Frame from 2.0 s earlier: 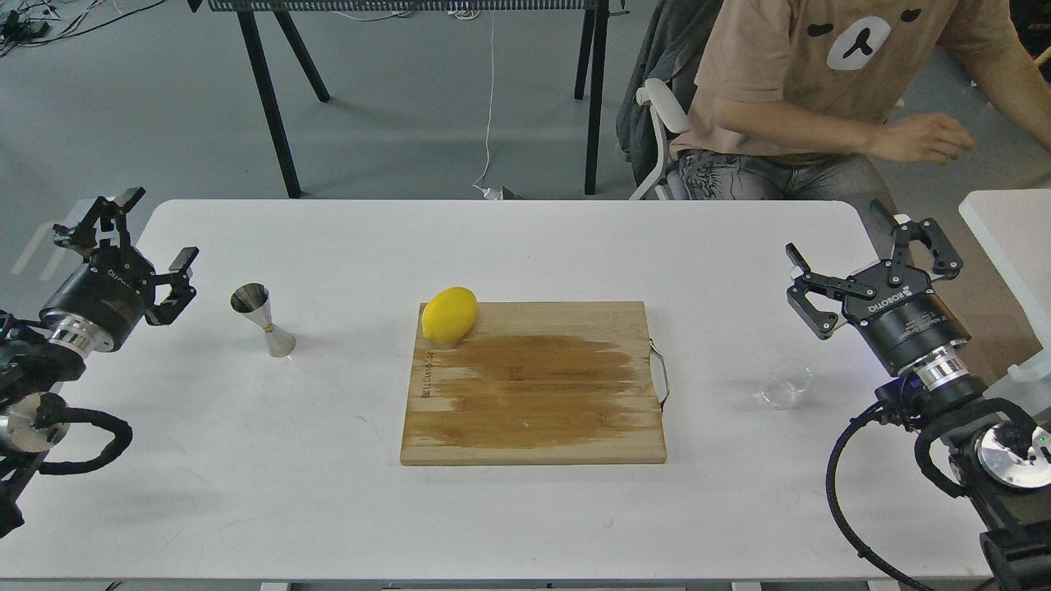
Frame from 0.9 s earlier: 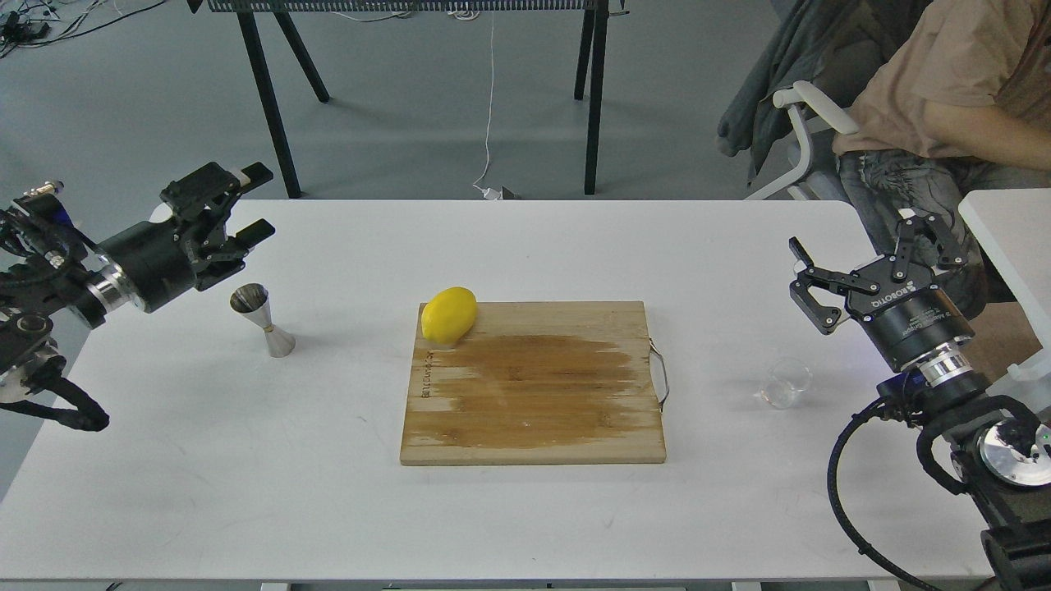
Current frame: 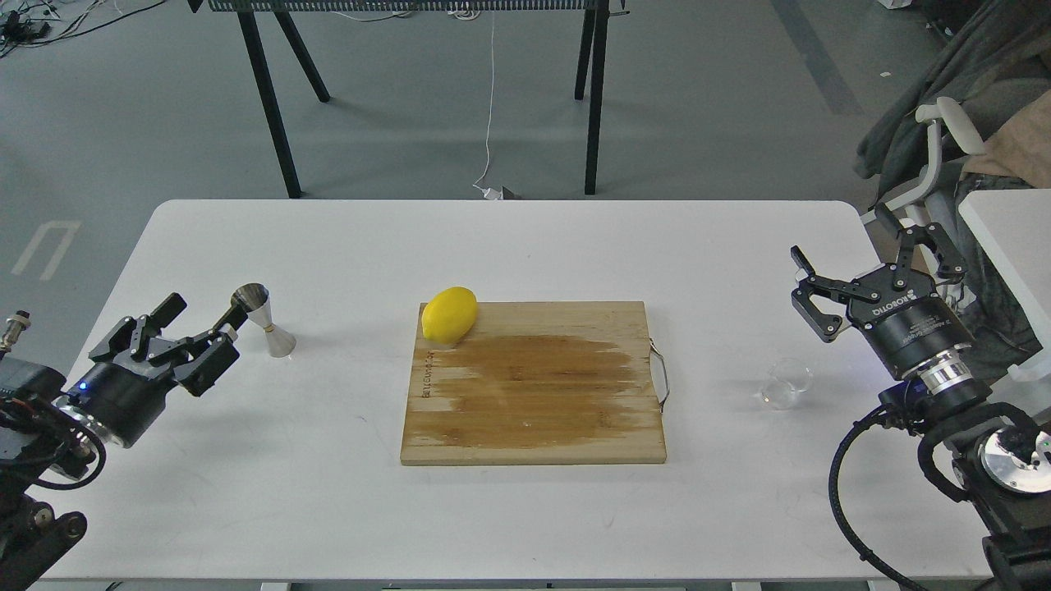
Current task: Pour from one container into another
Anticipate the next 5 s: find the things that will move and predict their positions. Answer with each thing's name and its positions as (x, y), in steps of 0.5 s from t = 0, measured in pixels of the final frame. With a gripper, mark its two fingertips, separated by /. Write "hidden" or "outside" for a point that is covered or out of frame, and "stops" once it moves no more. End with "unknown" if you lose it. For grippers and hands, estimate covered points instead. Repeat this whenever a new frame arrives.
steel jigger: (263, 320) (263, 320) (263, 320) (263, 320) (263, 319) (264, 317) (296, 262) (412, 242) (552, 311) (542, 330) (529, 348)
robot's left gripper: (243, 324)/(186, 312) (258, 350)/(202, 343) (294, 341)/(239, 336) (309, 328)/(255, 325) (314, 314)/(270, 312) (285, 316)/(282, 316) (299, 283)/(298, 283) (529, 196)/(523, 193) (578, 315)/(573, 310) (549, 351)/(544, 347) (552, 362)/(535, 348)

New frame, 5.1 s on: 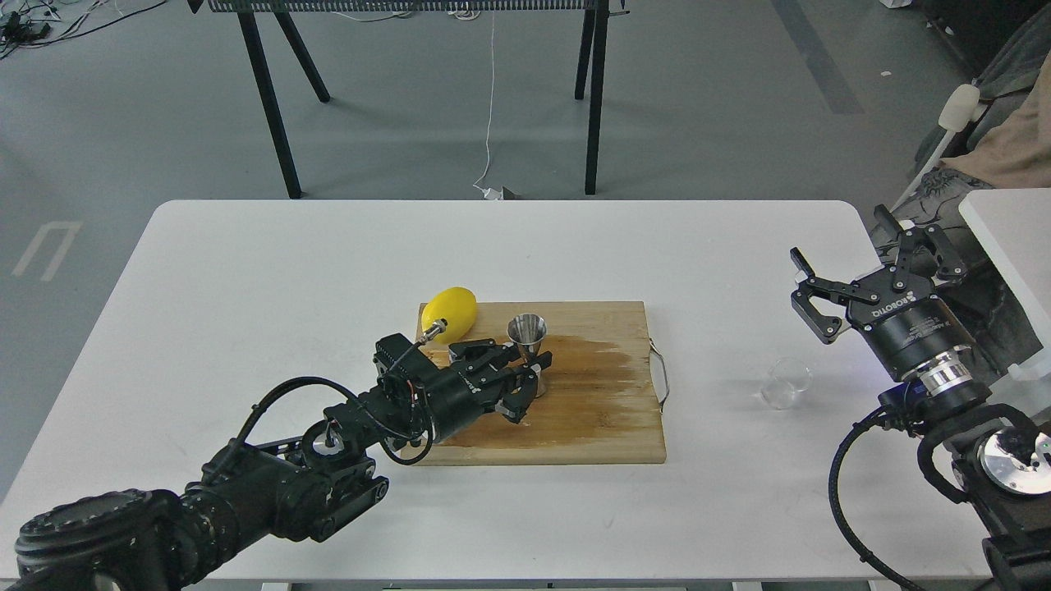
robot's left gripper: (553, 364)/(533, 347) (570, 387)/(530, 352) (573, 391)/(530, 354) (560, 389)/(517, 353) (530, 396)/(487, 362) (355, 335)/(308, 320) (217, 214)/(228, 270) (112, 186)/(167, 244) (132, 207)/(184, 263) (138, 216)/(189, 271) (141, 219)/(191, 274)
robot's right gripper: (878, 209)/(800, 247) (879, 211)/(801, 249) (880, 213)/(802, 250) (879, 214)/(801, 251) (879, 216)/(801, 253) (879, 212)/(801, 248) (855, 212)/(777, 246) (932, 343)/(863, 337) (918, 417)/(846, 419) (861, 417)/(795, 426) (834, 391)/(771, 402)

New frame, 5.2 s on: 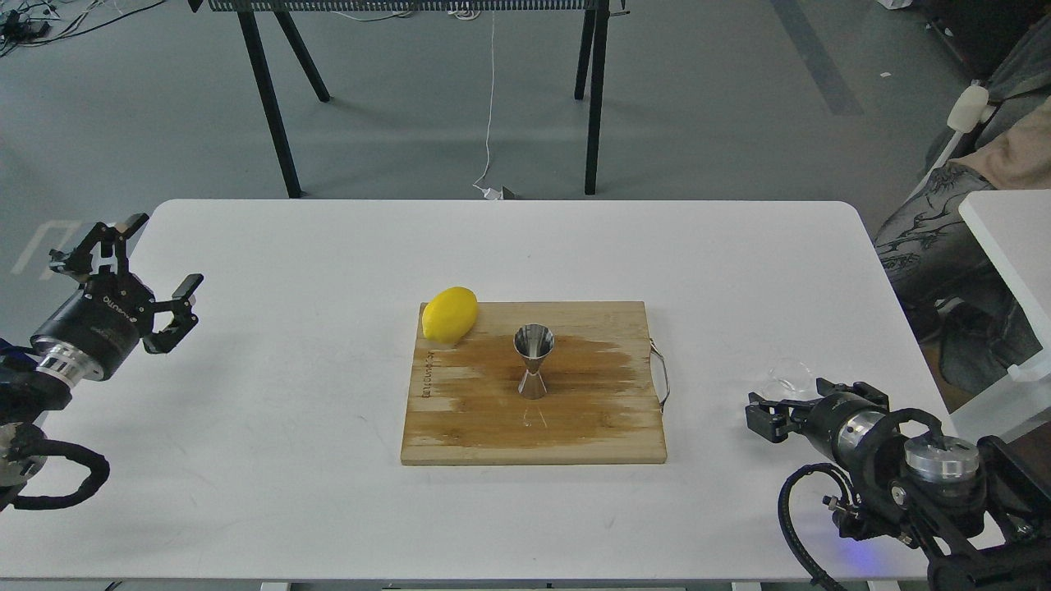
small clear glass cup: (787, 384) (787, 384) (787, 384) (787, 384) (787, 384) (785, 382) (774, 360) (706, 225) (577, 226) (567, 251) (558, 276)
robot's left gripper: (144, 220)/(194, 275) (149, 225)/(198, 279) (147, 228)/(196, 282) (151, 230)/(200, 284) (148, 231)/(197, 285) (147, 232)/(196, 286) (147, 232)/(196, 286) (154, 233)/(203, 286) stops
robot's right gripper: (822, 384)/(760, 396) (812, 381)/(759, 391) (815, 379)/(765, 388) (809, 368)/(762, 376) (803, 370)/(758, 378) (796, 372)/(762, 377) (790, 365)/(763, 369) (756, 209)/(728, 222) (568, 198)/(556, 226) (533, 242)/(529, 269) (539, 259)/(538, 285)

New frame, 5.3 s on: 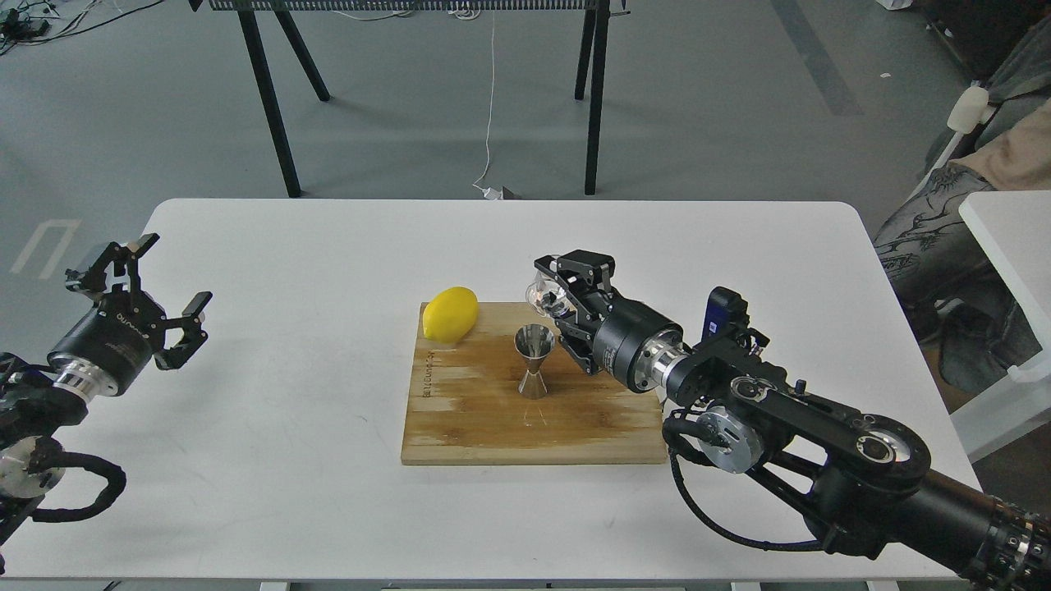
small clear glass cup: (552, 292) (549, 292) (549, 289) (539, 295) (539, 291) (538, 291) (536, 292) (534, 294) (535, 294) (538, 294) (588, 264)
robot's right gripper: (541, 264)/(541, 290) (538, 267)/(540, 291) (537, 262)/(540, 286) (525, 272)/(530, 295) (524, 268)/(531, 290) (519, 279)/(528, 299) (519, 274)/(529, 293) (517, 280)/(529, 297) (521, 281)/(534, 296) (513, 287)/(527, 301) (523, 273)/(535, 290)

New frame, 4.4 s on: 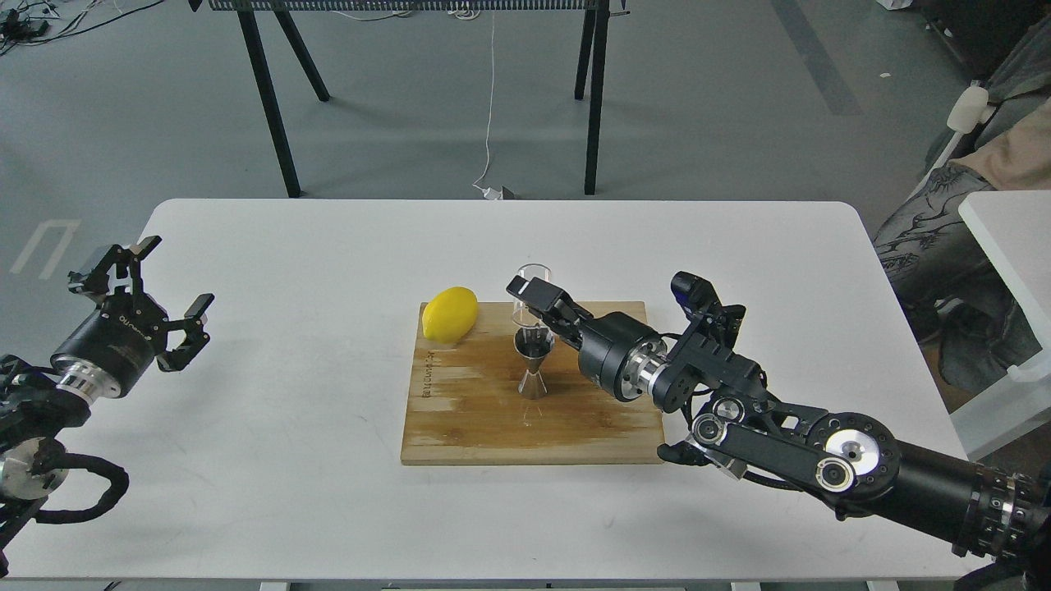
small clear glass cup: (532, 297) (583, 267) (633, 237) (809, 283) (839, 362) (805, 376) (798, 371) (793, 379) stops
robot's left gripper: (157, 242)/(205, 295) (158, 242)/(205, 295) (156, 245)/(204, 297) (165, 247)/(213, 299) (176, 253)/(222, 305) stops
robot's right gripper: (514, 286)/(528, 300) (519, 279)/(532, 295) (607, 210)/(595, 236) (835, 263)/(807, 269) (848, 350)/(822, 352) (814, 364)/(789, 367) (811, 361)/(780, 365) (810, 364)/(768, 370) (821, 364)/(762, 373) (827, 330)/(761, 342) (865, 185)/(786, 224)

